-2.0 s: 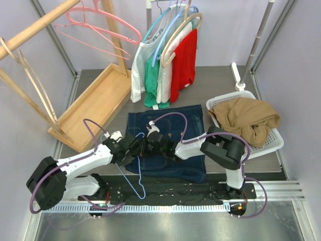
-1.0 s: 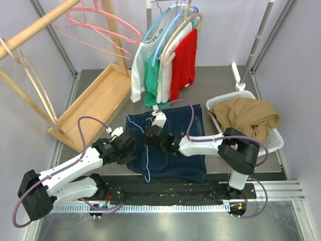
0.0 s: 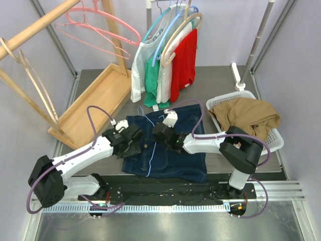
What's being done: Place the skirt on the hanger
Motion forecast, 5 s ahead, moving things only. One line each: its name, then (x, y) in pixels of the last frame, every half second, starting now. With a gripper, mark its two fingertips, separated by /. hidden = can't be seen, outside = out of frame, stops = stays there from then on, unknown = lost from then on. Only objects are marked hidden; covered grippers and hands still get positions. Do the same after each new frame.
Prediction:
light blue wire hanger: (150, 138) (155, 139) (161, 141) (169, 141) (172, 140) (173, 140) (182, 139) (177, 138) (169, 138) (167, 138) (165, 133)
robot's left gripper: (124, 155)/(136, 151) (132, 144)/(140, 141) (132, 146)/(139, 143) (132, 145)/(137, 143) (132, 145)/(137, 143) (133, 145)/(137, 144) (133, 145)/(137, 144) (133, 145)/(137, 144) (133, 145)/(137, 144) (132, 145)/(138, 143) (128, 128)/(145, 123)
robot's right gripper: (156, 133)/(156, 133) (156, 133)/(156, 133) (162, 135)/(163, 135) (178, 135)/(179, 136) (182, 132)/(183, 133) (182, 134)/(182, 134) (188, 134)/(188, 135) (181, 131)/(181, 131) (166, 132)/(166, 132) (168, 132)/(168, 132) (163, 125)/(163, 125)

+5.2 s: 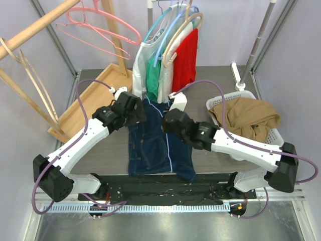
blue denim skirt: (160, 140) (169, 136) (156, 132) (149, 134) (145, 132) (135, 120) (122, 109) (118, 91) (97, 76) (84, 78) (78, 80)
light blue wire hanger: (162, 131) (168, 122) (156, 116) (147, 117) (143, 113) (133, 105) (121, 91) (116, 64) (91, 46) (68, 45) (60, 48)
robot's left gripper: (126, 122)/(144, 117) (127, 112)/(145, 110) (148, 122)/(160, 127) (158, 124)/(166, 128) (160, 122)/(160, 122) (150, 120)/(151, 120) (145, 104)/(146, 104) (143, 73)/(144, 73) (117, 50)/(117, 50) (97, 45)/(98, 44) (88, 46)/(89, 46)
robot's right gripper: (163, 120)/(163, 120) (170, 110)/(170, 110) (151, 103)/(151, 103) (143, 105)/(144, 105) (140, 102)/(140, 102) (129, 99)/(143, 94) (145, 99)/(159, 94) (159, 97)/(173, 94) (163, 94)/(177, 91) (162, 94)/(177, 91) (161, 95)/(174, 92)

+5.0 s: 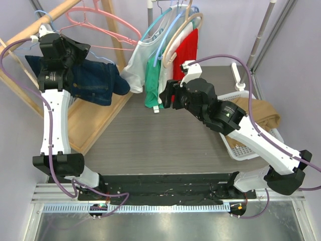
tan pleated skirt: (246, 120) (246, 120) (246, 120) (246, 120) (246, 120) (245, 121) (239, 110) (232, 95) (214, 89) (177, 128) (175, 132)
robot's left gripper: (88, 46)/(89, 46) (82, 55)/(90, 43) (106, 64)/(116, 57) (147, 94)/(159, 94) (162, 120)/(174, 122) (160, 121)/(173, 123) (158, 121)/(171, 122) (153, 119)/(166, 120) (143, 116)/(157, 115) (131, 121)/(146, 121) (148, 140)/(162, 145)
robot's right gripper: (161, 95)/(174, 92) (160, 95)/(174, 93) (170, 95)/(184, 95) (213, 101)/(229, 109) (241, 111)/(254, 125) (237, 118)/(247, 128) (247, 106)/(247, 107) (251, 67)/(251, 67) (217, 62)/(217, 62) (170, 115)/(170, 115) (164, 115)/(175, 118)

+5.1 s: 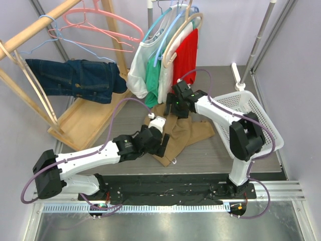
tan pleated skirt: (175, 132) (174, 130) (174, 130) (178, 124) (177, 123) (173, 125) (171, 126) (171, 126) (169, 123) (161, 110) (154, 110)
robot's left gripper: (151, 142)/(165, 148) (162, 150)/(173, 160) (167, 155)/(167, 155) (160, 127)/(161, 128) (148, 118)/(148, 118) (141, 111)/(142, 111) (142, 109)/(142, 109) (142, 109)/(142, 109) (137, 108)/(138, 108) (124, 91)/(124, 91) (114, 87)/(115, 87)
robot's right gripper: (166, 114)/(177, 117) (188, 116)/(201, 120) (190, 119)/(202, 123) (191, 121)/(202, 125) (185, 118)/(195, 120) (188, 121)/(198, 122) (184, 133)/(191, 132) (179, 131)/(187, 130) (180, 118)/(180, 118) (189, 76)/(189, 76) (191, 76)/(191, 76)

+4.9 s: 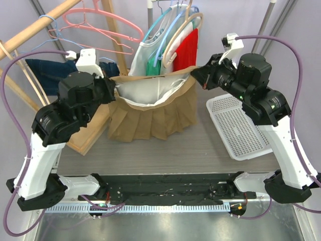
tan pleated skirt: (152, 104) (159, 127) (164, 143) (162, 143) stops
robot's left gripper: (113, 82)/(114, 82) (134, 127)/(134, 127) (135, 145)/(136, 145) (129, 134)/(142, 133) (127, 127)/(143, 127) (127, 126)/(143, 127) (128, 128)/(144, 129) (133, 107)/(150, 107) (126, 65)/(143, 58) (115, 48)/(131, 40) (109, 37)/(120, 30)
robot's right gripper: (193, 71)/(193, 71) (183, 119)/(183, 119) (182, 135)/(182, 135) (176, 128)/(185, 128) (169, 105)/(179, 103) (140, 75)/(148, 69) (120, 49)/(130, 39) (130, 50)/(142, 40) (165, 51)/(181, 41) (168, 94)/(181, 87) (169, 102)/(182, 97)

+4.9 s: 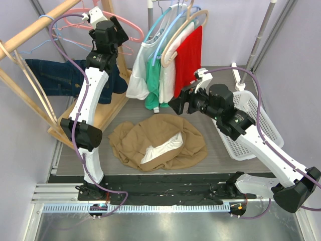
pink wire hanger: (91, 37) (92, 27) (94, 30) (108, 41) (136, 68) (148, 85) (148, 88) (155, 93) (173, 101) (193, 133) (208, 154)
robot's left gripper: (109, 38)/(122, 31) (114, 33)/(114, 33) (111, 37)/(112, 37) (131, 53)/(131, 53) (150, 89)/(150, 89) (160, 110)/(160, 110) (163, 112)/(163, 112) (155, 111)/(171, 115) (139, 112)/(157, 119) (147, 133)/(159, 138) (148, 154)/(155, 156)
robot's right gripper: (169, 102)/(182, 98) (170, 102)/(184, 97) (171, 102)/(185, 98) (175, 97)/(192, 93) (172, 73)/(187, 64) (143, 86)/(158, 76) (152, 75)/(152, 75) (155, 77)/(156, 76) (175, 84)/(175, 84) (188, 121)/(188, 121) (206, 138)/(206, 138)

